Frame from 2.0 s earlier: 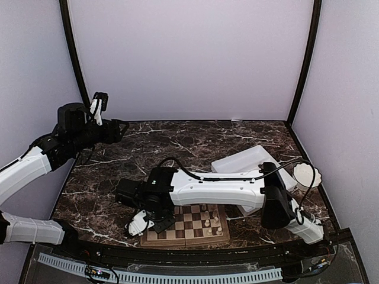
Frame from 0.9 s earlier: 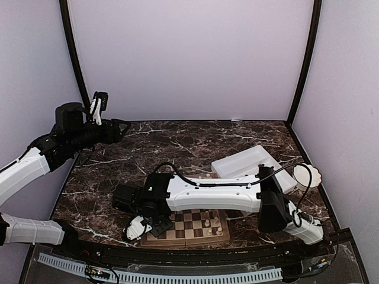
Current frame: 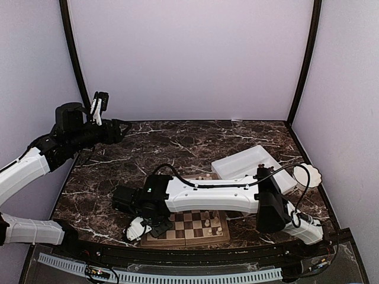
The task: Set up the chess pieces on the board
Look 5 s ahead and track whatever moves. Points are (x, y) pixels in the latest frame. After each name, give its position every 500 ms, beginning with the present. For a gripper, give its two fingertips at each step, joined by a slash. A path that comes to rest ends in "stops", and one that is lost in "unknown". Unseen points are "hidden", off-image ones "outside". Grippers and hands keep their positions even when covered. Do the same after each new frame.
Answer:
dark brown chess piece: hidden hidden hidden (250, 178) (250, 178) (250, 178) (250, 179) (249, 180) (245, 174) (236, 162) (233, 161)
robot's left gripper: (118, 123)/(131, 124) (120, 126)/(133, 127) (143, 132)/(152, 136) (159, 136)/(168, 140) (157, 134)/(165, 138) (155, 134)/(163, 138) (155, 136)/(163, 139) (158, 136)/(166, 140) (187, 138)/(196, 138) (219, 155)/(225, 150) (225, 164)/(229, 158)
robot's right gripper: (158, 230)/(151, 219) (157, 217)/(149, 203) (233, 139)/(234, 131) (259, 169)/(261, 166) (245, 175)/(246, 172) (246, 179)/(246, 175) (249, 181)/(248, 176) (249, 183)/(248, 179) (244, 172)/(245, 168) (241, 166)/(241, 162) (236, 165)/(237, 162)

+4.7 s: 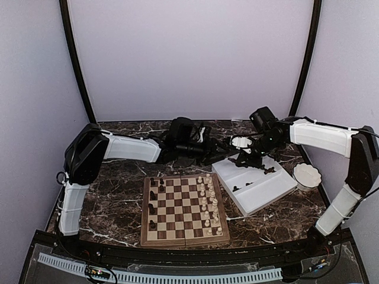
dark brown chess piece: (233, 160) (232, 161) (231, 162) (197, 137) (156, 154) (150, 177) (154, 184) (153, 186) stops
dark chess piece: (265, 170) (265, 170) (265, 170) hidden (256, 172) (255, 172) (255, 172) (255, 172) (255, 172) (254, 170) (248, 151)
robot's left gripper: (223, 158)/(229, 152) (227, 163)/(230, 159) (229, 162)/(230, 161) (194, 130)/(195, 129) (151, 157)/(153, 157) (148, 174)/(149, 174) (153, 181)/(155, 182) (152, 184)/(154, 185) (153, 186)/(154, 187) (150, 184)/(156, 188) (169, 143)/(178, 147)
robot's right gripper: (238, 165)/(238, 161) (237, 165)/(237, 161) (237, 166)/(238, 162) (250, 168)/(252, 164) (249, 171)/(250, 168) (248, 170)/(249, 167) (248, 170)/(249, 167) (248, 170)/(249, 167) (248, 170)/(249, 168) (247, 170)/(249, 167) (246, 150)/(247, 148)

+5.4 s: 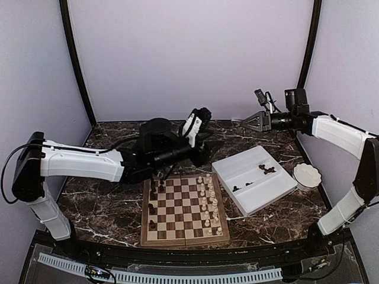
dark chess piece: (239, 124) hidden hidden hidden hidden (192, 94) (153, 149) (147, 180) (151, 193) (153, 197) (153, 199)
robot's left gripper: (213, 132)/(223, 143) (238, 124)/(250, 137) (242, 124)/(253, 134) (244, 121)/(250, 127) (245, 123)/(248, 125) (195, 99)/(198, 101) (145, 145)/(147, 146) (141, 180)/(143, 180) (147, 190)/(149, 191) (150, 195)/(152, 196) (150, 196)/(152, 197)
robot's right gripper: (242, 124)/(243, 125) (246, 119)/(246, 122) (248, 117)/(248, 120) (249, 115)/(248, 118) (250, 112)/(249, 121) (269, 116)/(273, 118) (269, 147)/(275, 143) (269, 151)/(275, 146) stops

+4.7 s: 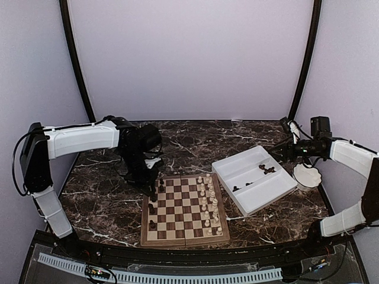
dark chess pawn: (262, 167) (262, 167) (262, 167) (262, 167) (262, 167) (262, 167) (262, 167) (262, 167) (262, 167) (259, 165) (252, 157)
robot's left gripper: (151, 196)/(153, 196) (150, 197)/(152, 198) (150, 198)/(153, 199) (150, 198)/(154, 199) (151, 199)/(154, 200) (149, 200)/(155, 201) (152, 180)/(160, 183) (163, 144)/(181, 150) (165, 130)/(184, 136) (170, 138)/(187, 142) (193, 146)/(204, 144)
robot's right gripper: (269, 151)/(275, 146) (269, 151)/(275, 146) (269, 152)/(275, 146) (269, 152)/(275, 146) (269, 152)/(275, 146) (269, 151)/(275, 146) (270, 151)/(276, 145) (268, 165)/(272, 161) (265, 170)/(268, 165) (263, 171)/(264, 170) (254, 163)/(255, 161)

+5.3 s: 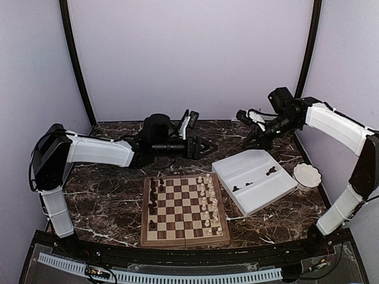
dark chess pawn: (242, 147) (236, 134) (233, 135) (233, 135) (234, 135) (229, 134) (206, 150) (166, 192) (162, 198) stops
robot's left gripper: (209, 147)/(217, 148) (224, 144)/(228, 152) (228, 133)/(230, 139) (230, 135)/(231, 139) (230, 134)/(231, 136) (231, 135)/(232, 136) (209, 126)/(210, 126) (164, 192)/(166, 192) (161, 199)/(163, 200) (160, 198)/(164, 199) (165, 192)/(170, 193)
robot's right gripper: (243, 148)/(243, 146) (237, 134)/(237, 133) (237, 136)/(237, 135) (237, 137)/(237, 135) (237, 138)/(236, 137) (237, 138)/(237, 137) (255, 149)/(255, 148) (255, 152)/(256, 151) stops

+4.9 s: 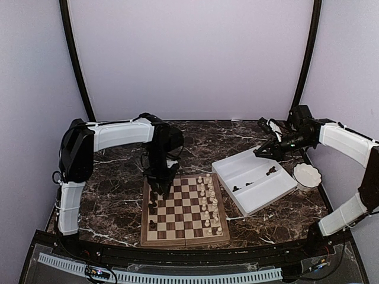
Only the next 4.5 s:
robot's left gripper: (161, 195)/(168, 196) (172, 200)/(172, 200) (168, 200)/(169, 200) (167, 199)/(167, 199) (182, 185)/(185, 186) (202, 132)/(211, 130) (216, 149)/(221, 143) (218, 148)/(221, 143) (220, 148)/(222, 146) (220, 144)/(221, 142)
robot's right gripper: (257, 154)/(257, 153) (257, 154)/(257, 153) (257, 154)/(257, 153) (257, 154)/(257, 153) (256, 155)/(257, 154) (238, 155)/(239, 152) (224, 149)/(224, 146) (222, 149)/(222, 146) (223, 149)/(223, 146) (237, 120)/(239, 114)

